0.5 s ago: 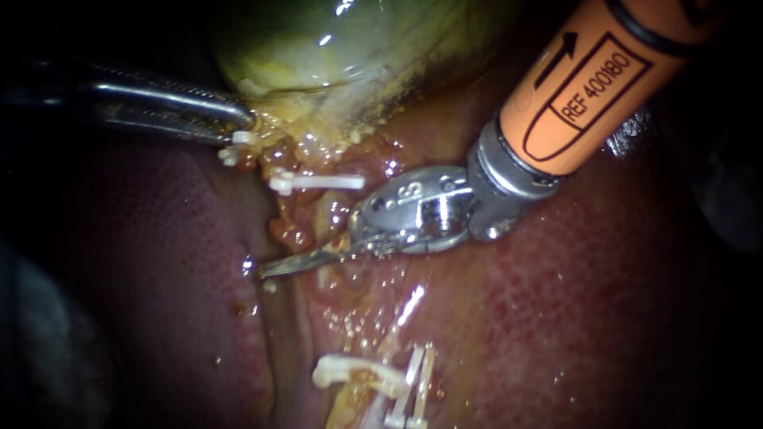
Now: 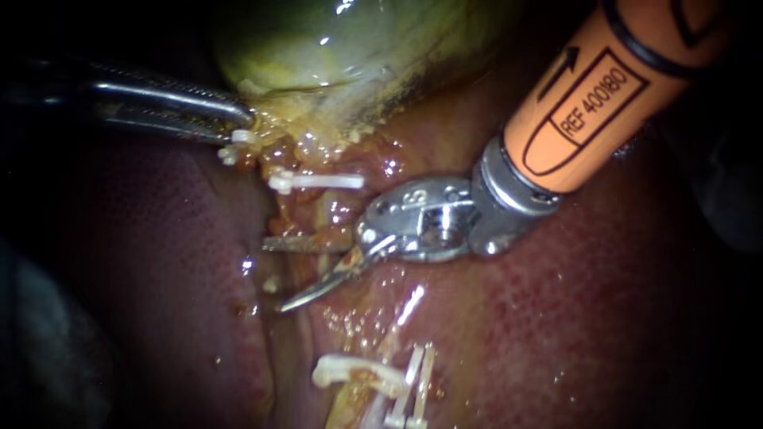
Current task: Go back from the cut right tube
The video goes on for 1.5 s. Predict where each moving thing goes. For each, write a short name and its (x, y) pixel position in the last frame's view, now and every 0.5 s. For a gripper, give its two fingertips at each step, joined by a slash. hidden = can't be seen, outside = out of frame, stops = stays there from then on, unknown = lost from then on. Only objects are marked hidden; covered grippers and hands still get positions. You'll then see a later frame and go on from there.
green gallbladder with clipped stumps: (355, 57) (355, 57) (360, 63) (367, 72)
left gripper (forceps): (256, 120)/(249, 139) (254, 118)/(247, 137) (265, 127)/(258, 146) (283, 141)/(274, 160)
right gripper (scissors): (261, 244)/(279, 310) (339, 237)/(347, 311) (431, 213)/(429, 289) (464, 210)/(463, 286)

